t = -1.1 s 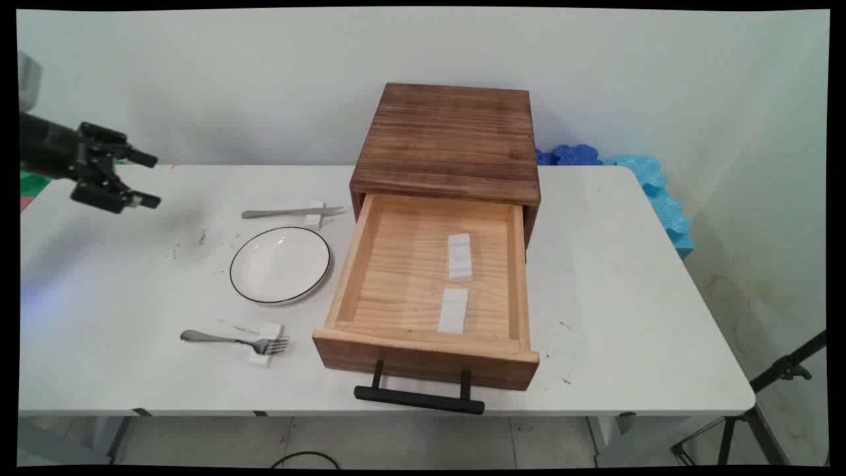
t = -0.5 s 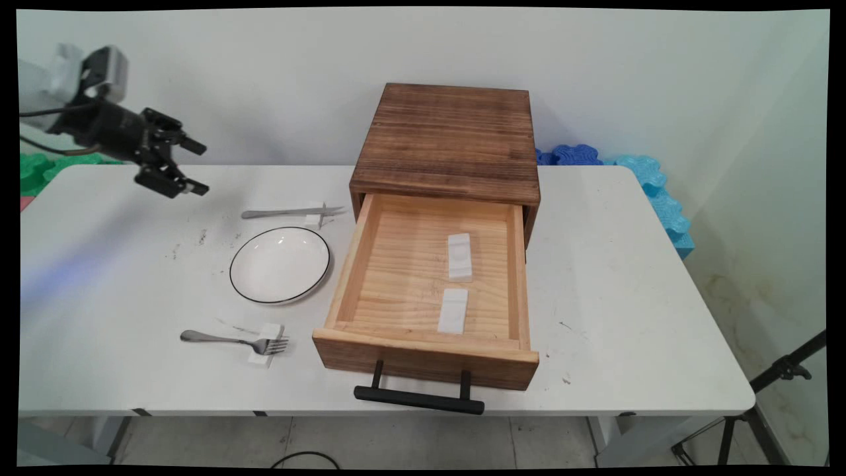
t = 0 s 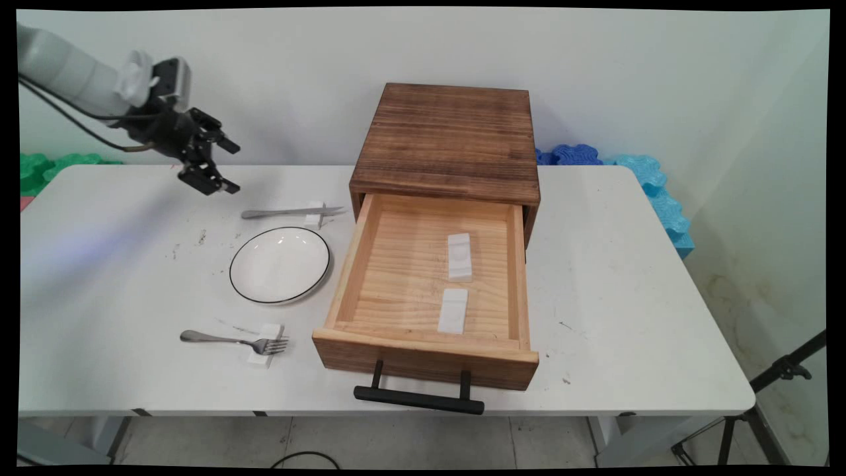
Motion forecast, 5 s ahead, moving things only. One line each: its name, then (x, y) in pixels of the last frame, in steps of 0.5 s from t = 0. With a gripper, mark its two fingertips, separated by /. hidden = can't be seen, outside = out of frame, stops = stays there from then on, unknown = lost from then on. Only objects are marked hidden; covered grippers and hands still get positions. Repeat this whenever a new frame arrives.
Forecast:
silver table knife: (293, 212) (293, 212) (293, 212) (293, 212) (293, 212) (294, 211) (294, 209) (293, 206) (288, 202) (283, 198) (280, 190)
black robot gripper: (238, 189)/(238, 149) (259, 198)/(263, 158) (272, 205)/(279, 168) (278, 210)/(285, 175) (283, 216)/(291, 182) (288, 218)/(295, 190) (293, 215)/(297, 199) (295, 211)/(297, 204) (290, 207)/(293, 199) (285, 203)/(289, 195) (282, 195)/(286, 187)

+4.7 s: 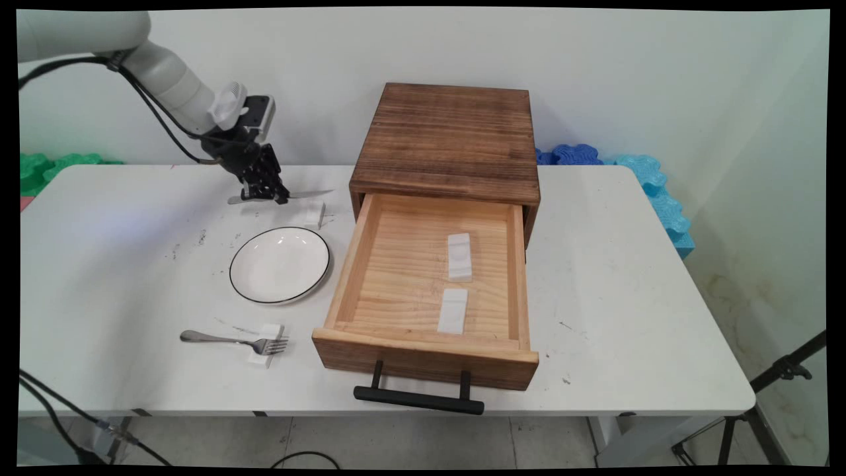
silver table knife: (280, 196) (279, 185) (290, 175) (312, 170) (348, 177) (384, 191) (420, 206) (438, 218) (442, 228) (444, 238) (444, 245)
black robot gripper: (283, 201)/(287, 193) (281, 190)/(286, 182) (291, 180)/(297, 172) (314, 177)/(319, 167) (348, 185)/(353, 174) (384, 198)/(388, 188) (420, 212)/(423, 202) (438, 223)/(441, 214) (443, 234)/(445, 224) (446, 243)/(448, 230) (446, 252)/(449, 231)

